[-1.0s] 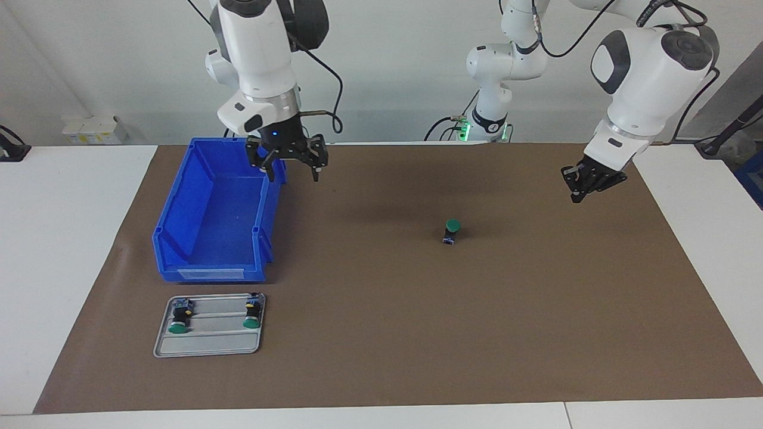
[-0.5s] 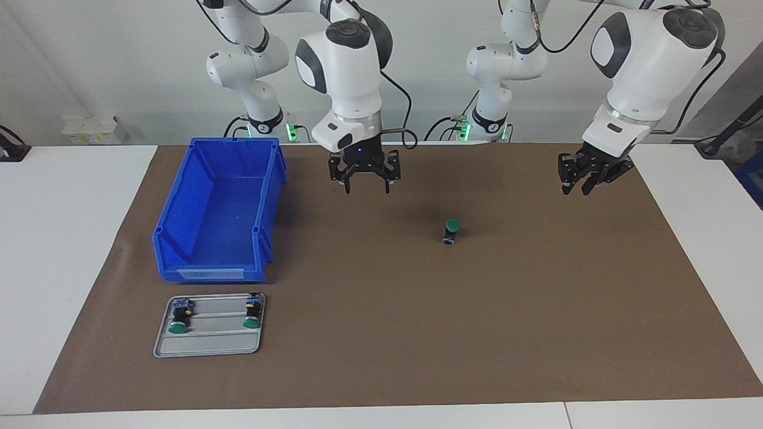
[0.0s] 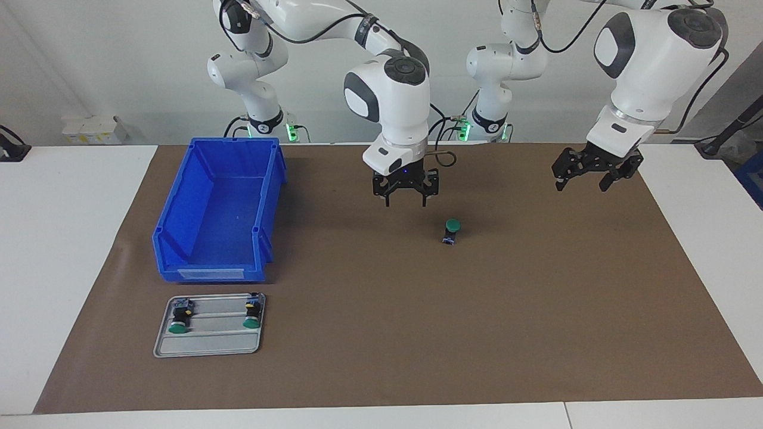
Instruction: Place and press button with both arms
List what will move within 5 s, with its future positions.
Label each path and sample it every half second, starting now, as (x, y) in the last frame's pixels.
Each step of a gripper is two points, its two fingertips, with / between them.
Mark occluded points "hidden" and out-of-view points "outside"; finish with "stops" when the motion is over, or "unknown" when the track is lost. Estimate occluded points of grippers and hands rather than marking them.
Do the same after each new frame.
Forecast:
green push button: (451, 231) (451, 231) (451, 231) (451, 231) (451, 231) (451, 232) (430, 233) (366, 225) (284, 209) (228, 213) (211, 229)
robot's left gripper: (562, 187)/(603, 187) (564, 187)/(604, 186) (557, 183)/(596, 183) (571, 179)/(611, 177) (578, 170)/(618, 168) stops
robot's right gripper: (389, 204)/(422, 204) (422, 213)/(453, 215) (437, 226)/(465, 227) (440, 229)/(466, 230) (439, 231)/(462, 232) (444, 235)/(456, 235) (428, 236)/(441, 236) (356, 227)/(371, 228) (273, 208)/(289, 209) (210, 210)/(225, 208) (203, 237)/(218, 234)

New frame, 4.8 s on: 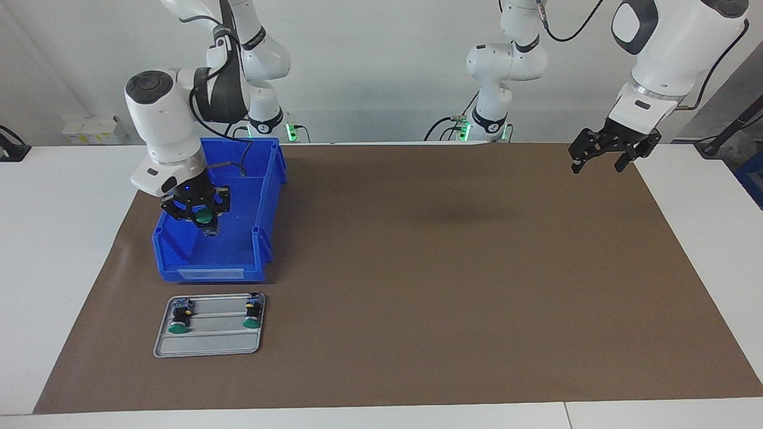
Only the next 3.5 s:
green push button: (206, 222) (217, 238) (224, 249) stops
robot's right gripper: (200, 224)/(215, 221) (211, 250)/(226, 247) (218, 253)/(231, 250) (207, 253)/(235, 247) (194, 239)/(231, 237) (170, 198)/(211, 200) (159, 170)/(201, 172) (167, 171)/(209, 174)

